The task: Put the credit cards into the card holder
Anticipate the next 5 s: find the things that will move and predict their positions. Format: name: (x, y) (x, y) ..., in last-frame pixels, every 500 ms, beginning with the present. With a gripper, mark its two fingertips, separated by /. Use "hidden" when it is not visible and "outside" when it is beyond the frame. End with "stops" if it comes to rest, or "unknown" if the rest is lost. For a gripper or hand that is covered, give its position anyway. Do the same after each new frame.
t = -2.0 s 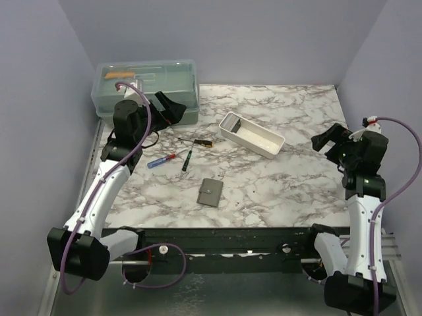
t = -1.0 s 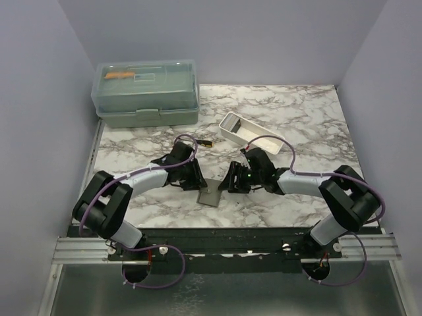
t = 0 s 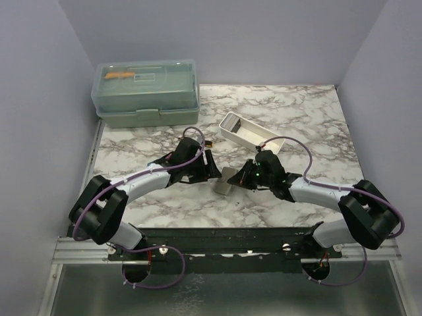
grey card holder with blue sleeves: (226, 181) (229, 183) (232, 185) (231, 179) (235, 180) (241, 180) (241, 180) (238, 180) stops
robot's left gripper: (208, 179)/(221, 176) (220, 181)/(228, 181) (216, 180)/(216, 180) (223, 171)/(223, 171) (228, 173)/(228, 173) (223, 174)/(223, 174) (228, 171)/(228, 171) (227, 173)/(227, 173) (227, 173)/(227, 173) (226, 173)/(226, 173) (214, 173)/(214, 173)
robot's right gripper: (229, 181)/(229, 181) (233, 183)/(233, 183) (235, 184)/(236, 185) (239, 180)/(256, 184) (237, 180)/(251, 183) (249, 184)/(259, 187) (250, 181)/(267, 185) (239, 170)/(249, 171) (236, 177)/(243, 178) (233, 180)/(244, 181) (244, 185)/(252, 186)

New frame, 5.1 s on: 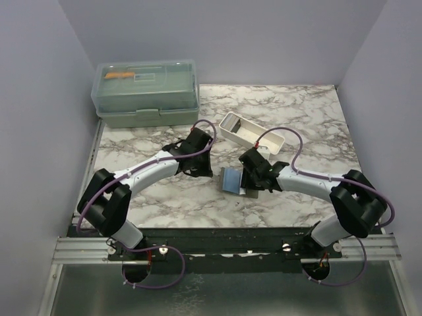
robot's left gripper: (212, 175)/(212, 175) (220, 172)/(226, 171) (233, 182)/(234, 182) (231, 185)/(231, 185) stops
robot's right gripper: (243, 184)/(251, 185) (245, 185)/(253, 187) (246, 187)/(262, 189) (238, 184)/(259, 185) (236, 184)/(258, 184) (259, 188)/(273, 189) (271, 189)/(282, 191) (236, 165)/(253, 167) (236, 165)/(238, 165) (233, 174)/(233, 174) (250, 185)/(250, 185)

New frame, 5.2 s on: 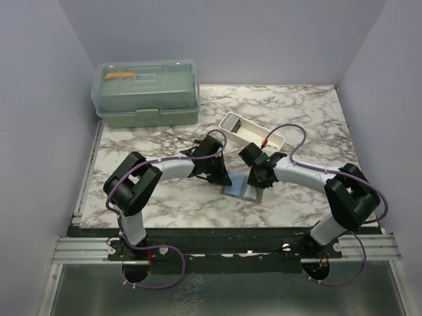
robot's left gripper: (230, 183)/(230, 183) (229, 183)/(229, 183) (245, 185)/(245, 184) (248, 190)/(248, 190) (248, 190)/(248, 190) (246, 189)/(246, 189) (245, 188)/(245, 188) (239, 175)/(243, 174) (234, 178)/(236, 177) (224, 163)/(229, 161) (214, 160)/(226, 159)
robot's right gripper: (253, 184)/(257, 185) (261, 184)/(263, 185) (260, 185)/(260, 185) (260, 187)/(266, 189) (252, 176)/(254, 176) (257, 188)/(258, 188) (259, 192)/(263, 195) (261, 191)/(264, 192) (261, 181)/(271, 183) (249, 149)/(266, 154) (228, 116)/(244, 126)

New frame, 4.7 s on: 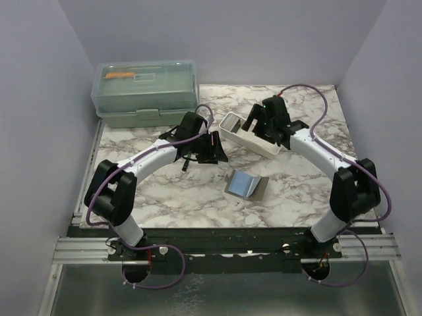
black credit card: (235, 126) (235, 126) (235, 126) (234, 125) (233, 124) (231, 124) (230, 122) (233, 128) (246, 167) (247, 190) (250, 193)
white rectangular tray: (252, 134) (252, 134) (251, 134) (249, 133) (248, 133) (246, 132) (245, 131) stops
robot's left gripper: (218, 162)/(227, 160) (212, 160)/(225, 159) (210, 160)/(224, 158) (210, 159)/(223, 158) (209, 159)/(222, 157) (209, 158)/(222, 157) (209, 159)/(222, 157) (211, 160)/(224, 158) (226, 173)/(231, 172) (231, 182)/(235, 180) (230, 182)/(234, 181)
robot's right gripper: (242, 127)/(259, 136) (227, 122)/(242, 132) (228, 123)/(234, 128) (231, 124)/(231, 124) (227, 119)/(234, 127) (227, 123)/(229, 126) (230, 123)/(230, 123) (238, 122)/(238, 122) (245, 175)/(245, 175) (251, 191)/(251, 191) (254, 194)/(254, 194)

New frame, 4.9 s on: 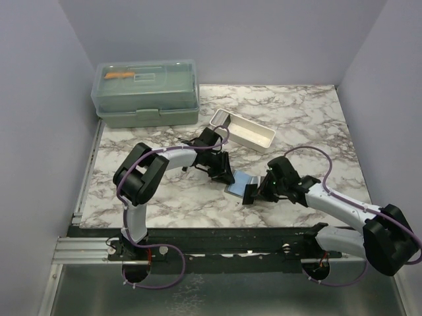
black credit card: (250, 194) (251, 189) (252, 188) (252, 187) stops
robot's left gripper: (230, 182)/(234, 181) (229, 182)/(233, 181) (229, 182)/(233, 181) (229, 182)/(233, 181) (229, 182)/(233, 181) (229, 182)/(233, 181) (228, 182)/(232, 181) (228, 182)/(232, 181) (227, 181)/(232, 180) (224, 181)/(232, 180) (231, 171)/(238, 170)
robot's right gripper: (254, 195)/(254, 195) (256, 190)/(256, 190) (256, 189)/(256, 189) (256, 189)/(256, 189) (254, 188)/(254, 188) stops

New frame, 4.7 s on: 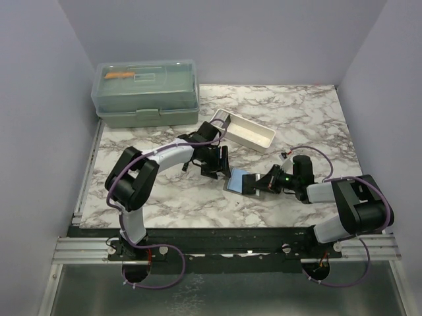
robot's left gripper: (218, 178)/(230, 176) (233, 176)/(238, 175) stops

